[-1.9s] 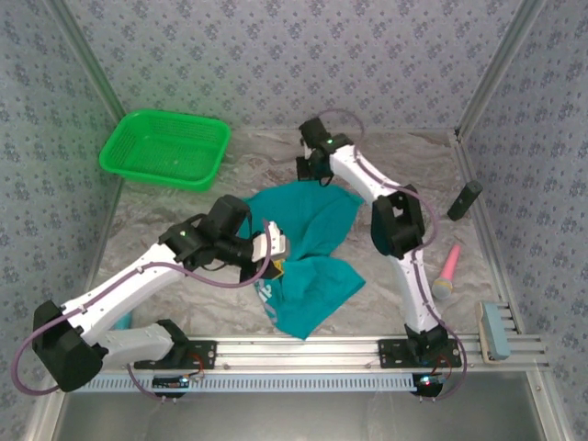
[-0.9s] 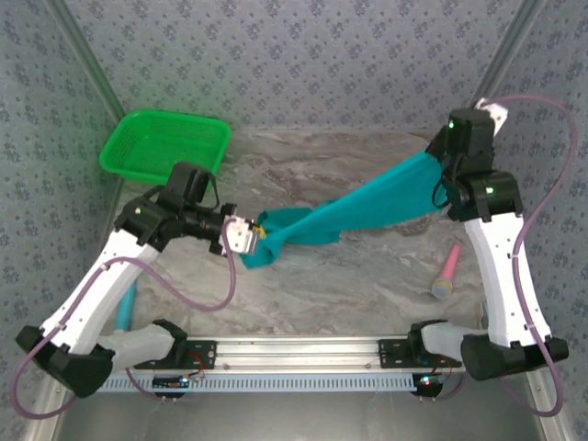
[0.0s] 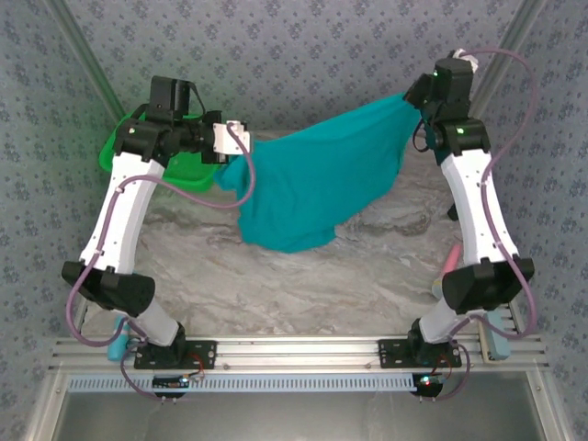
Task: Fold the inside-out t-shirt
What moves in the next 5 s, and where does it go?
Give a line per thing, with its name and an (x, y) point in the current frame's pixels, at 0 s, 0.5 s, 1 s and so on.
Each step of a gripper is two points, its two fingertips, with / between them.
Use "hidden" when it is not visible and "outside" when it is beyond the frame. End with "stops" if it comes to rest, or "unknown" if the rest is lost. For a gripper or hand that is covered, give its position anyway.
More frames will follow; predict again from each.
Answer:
teal t-shirt: (316, 173) (317, 202) (319, 241) (312, 263) (310, 265) (310, 261) (312, 252) (313, 248) (313, 247) (313, 245) (312, 242)
robot's left gripper: (248, 141)/(248, 141) (230, 176)/(230, 177) (248, 132)/(248, 133) (244, 127)/(256, 150) (228, 146)/(255, 148) (240, 199)/(268, 202) (255, 162)/(279, 170) (257, 161)/(285, 167) (245, 199)/(272, 195) (258, 167)/(282, 168) (261, 173)/(287, 179)
robot's right gripper: (427, 83)/(428, 83) (454, 140)/(455, 140) (443, 147)/(444, 147) (408, 162)/(418, 169) (383, 199)/(395, 205) (384, 218)/(391, 221) (388, 195)/(395, 199) (379, 190)/(392, 196) (343, 202)/(356, 203) (362, 201)/(375, 204) (387, 217)/(403, 225)

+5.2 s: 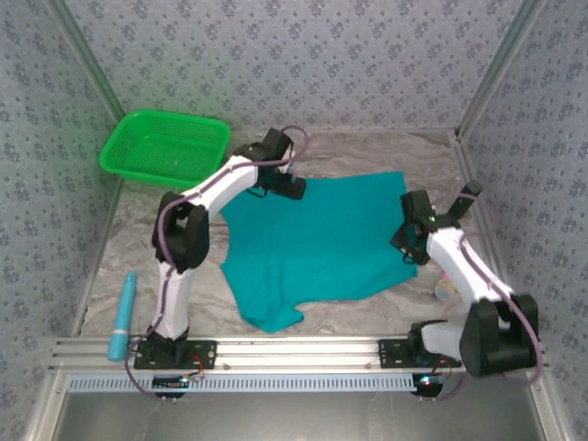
teal t-shirt: (312, 241) (312, 240) (313, 221) (313, 220) (314, 217) (315, 216) (315, 214) (315, 213) (314, 215) (312, 228) (311, 232)
robot's left gripper: (267, 185)/(295, 193) (245, 201)/(271, 205) (255, 171)/(280, 179) (261, 187)/(288, 197) (243, 199)/(270, 206) (246, 201)/(273, 210) (260, 254)/(287, 270) (264, 282)/(266, 283) (254, 271)/(255, 271) (246, 285)/(254, 288) (251, 263)/(267, 267)
robot's right gripper: (401, 243)/(415, 254) (416, 275)/(419, 279) (413, 253)/(420, 259) (400, 272)/(402, 274) (425, 254)/(425, 254) (407, 242)/(422, 248) (387, 269)/(398, 277) (399, 267)/(400, 268) (414, 246)/(414, 246) (421, 259)/(430, 264) (404, 265)/(419, 274)

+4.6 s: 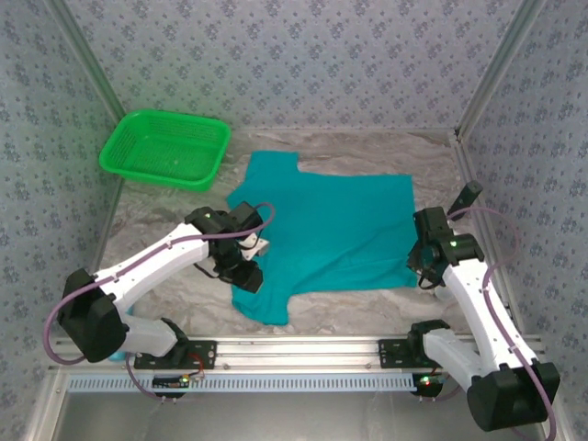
teal t-shirt: (311, 232) (311, 232) (311, 232) (311, 224) (307, 207) (305, 198) (305, 198) (305, 198) (305, 198) (305, 202) (301, 213)
robot's left gripper: (244, 285)/(254, 289) (257, 249)/(273, 252) (261, 219)/(274, 220) (262, 202)/(275, 203) (253, 194)/(267, 194) (257, 189)/(272, 189) (256, 243)/(272, 243) (253, 274)/(269, 274) (251, 276)/(267, 276) (253, 277)/(253, 277) (233, 290)/(249, 288)
robot's right gripper: (418, 264)/(430, 271) (404, 266)/(418, 275) (426, 271)/(426, 271) (404, 248)/(414, 256) (395, 214)/(397, 215) (400, 200)/(412, 208) (399, 230)/(404, 233) (406, 238)/(416, 244) (402, 226)/(406, 228) (414, 230)/(415, 230) (409, 254)/(416, 259)

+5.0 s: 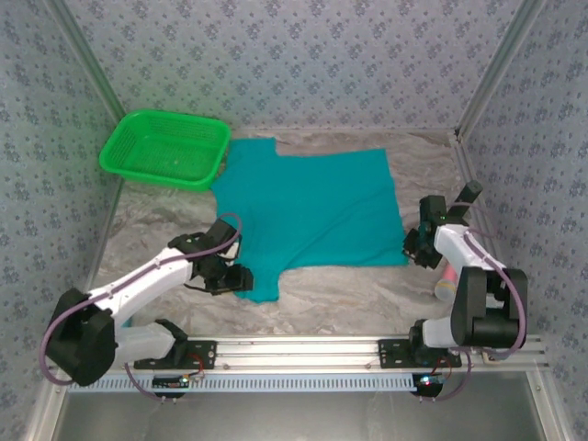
robot's left gripper: (233, 290)/(249, 288) (235, 271)/(251, 267) (221, 257)/(237, 252) (221, 275)/(236, 269) (231, 269)/(243, 264) (234, 267)/(239, 265) (237, 264)/(238, 264) stops
robot's right gripper: (409, 254)/(416, 259) (397, 244)/(399, 246) (407, 240)/(414, 245) (300, 257)/(308, 250) (247, 301)/(249, 288) (249, 294)/(250, 287) (248, 301)/(250, 290) (255, 297)/(255, 296) (260, 309)/(260, 302) (250, 299)/(250, 292) (252, 293)/(253, 289)

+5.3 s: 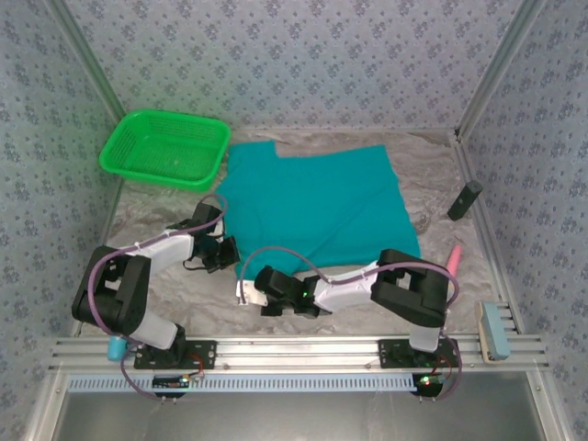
robot's left gripper: (237, 262)/(237, 261) (237, 261)/(238, 261) (238, 259)/(238, 259) (238, 259)/(238, 259) (237, 259)/(238, 259) (223, 263)/(232, 259) (234, 300)/(249, 296) (233, 318)/(247, 312) (239, 312)/(239, 312) (238, 306)/(239, 306) (232, 308)/(232, 308)
robot's right gripper: (256, 294)/(256, 293) (256, 303)/(256, 302) (259, 317)/(257, 310) (249, 305)/(247, 292) (245, 303)/(244, 303) (247, 308)/(244, 297) (349, 209)/(365, 211) (404, 246)/(414, 259) (403, 250)/(411, 262) (408, 256)/(417, 270) (416, 272)/(416, 273)

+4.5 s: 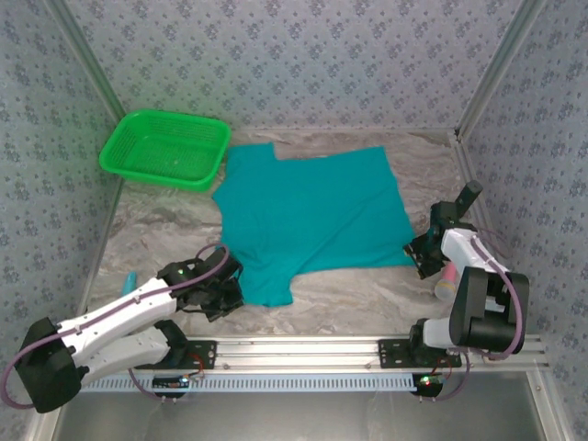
teal t-shirt: (302, 219) (307, 221) (311, 224) (316, 221) (317, 218) (315, 219) (311, 222) (308, 224) stops
robot's left gripper: (238, 306)/(238, 306) (232, 308)/(232, 308) (225, 285)/(226, 285) (231, 238)/(232, 238) (228, 212)/(242, 204) (237, 272)/(245, 270) (223, 272)/(224, 272) (213, 282)/(217, 280) (214, 282)/(216, 280) (214, 282)/(216, 281) (212, 273)/(218, 271)
robot's right gripper: (408, 256)/(417, 271) (416, 272)/(417, 273) (427, 252)/(428, 253) (419, 233)/(419, 234) (403, 209)/(410, 217) (364, 230)/(375, 233) (373, 245)/(385, 248) (261, 238)/(271, 226) (261, 251)/(268, 240) (268, 215)/(271, 213) (275, 214)/(287, 207)

